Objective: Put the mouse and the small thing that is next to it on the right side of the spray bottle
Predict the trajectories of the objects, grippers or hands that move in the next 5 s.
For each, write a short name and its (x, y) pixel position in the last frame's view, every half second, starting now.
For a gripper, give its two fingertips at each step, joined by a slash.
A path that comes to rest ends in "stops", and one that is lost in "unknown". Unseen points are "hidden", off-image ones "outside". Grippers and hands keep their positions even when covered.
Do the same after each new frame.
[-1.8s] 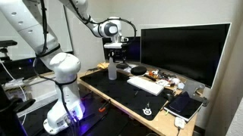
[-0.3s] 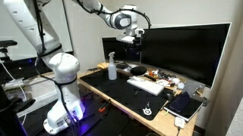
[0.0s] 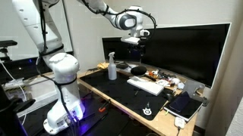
gripper: (141, 58)/(132, 56) (144, 62)/(134, 60) (145, 63)/(135, 61) (153, 70)/(141, 68) (162, 78)/(149, 76) (169, 77)/(156, 76) (169, 78)/(157, 77) (170, 84)/(158, 83) (172, 87)/(160, 86) (176, 90)/(163, 89) (177, 92)/(164, 92)

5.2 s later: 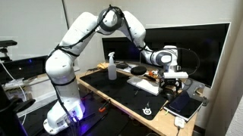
black computer mouse: (168, 94) (168, 94) (169, 93) (166, 83) (157, 76) (155, 75) (146, 77) (133, 77) (128, 76) (126, 78) (116, 82)
gripper: (176, 93)/(164, 93) (174, 93)/(165, 93) (175, 91)/(166, 91) (172, 81)/(163, 81) (161, 75)/(153, 75) (160, 74)/(151, 75) (152, 76)/(144, 76) (137, 76)/(130, 76) (132, 75)/(125, 75) (130, 77)/(123, 77) (120, 81)/(113, 80)

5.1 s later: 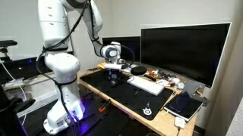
black computer mouse: (114, 83) (109, 83) stops
gripper: (118, 81)/(111, 80) (113, 81)/(107, 80) (112, 82)/(106, 81) (112, 83)/(107, 82) (113, 82)/(106, 80) (114, 82)/(107, 80) (121, 80)/(112, 79) (127, 81)/(118, 80) (134, 80)/(123, 79) (134, 80)/(123, 79) (136, 78)/(125, 76)

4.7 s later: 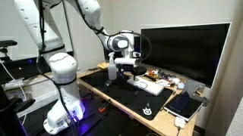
gripper: (134, 80)/(123, 78) (138, 76)/(128, 74) (145, 76)/(134, 73) (154, 78)/(143, 74) (162, 83)/(150, 77) (170, 83)/(157, 78) (170, 83)/(157, 78) (168, 85)/(156, 79) (170, 87)/(159, 82) (174, 86)/(163, 81) (175, 88)/(164, 82)

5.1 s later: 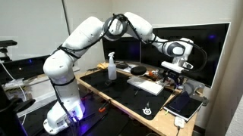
gripper: (174, 89)/(164, 83) (176, 91)/(166, 85) (177, 92)/(166, 87) (177, 93)/(166, 87) (178, 93)/(167, 88) (178, 93)/(167, 88) (176, 92)/(167, 88) (175, 93)/(170, 91) (177, 94)/(171, 91) (175, 94)/(171, 93) (174, 95)/(170, 93)

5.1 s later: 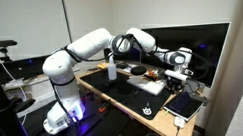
small black stick: (172, 93) (172, 92) (176, 90) (175, 87) (164, 84) (159, 84) (154, 84) (146, 85) (138, 87) (133, 86) (129, 84)
gripper: (173, 94)/(170, 93) (173, 94)/(171, 93) (180, 90)/(177, 90) (177, 87)/(175, 87) (166, 85)/(164, 85) (155, 85)/(153, 84) (155, 85)/(153, 84) (150, 86)/(148, 85) (141, 87)/(139, 87) (131, 86)/(130, 86) (130, 86)/(128, 85)

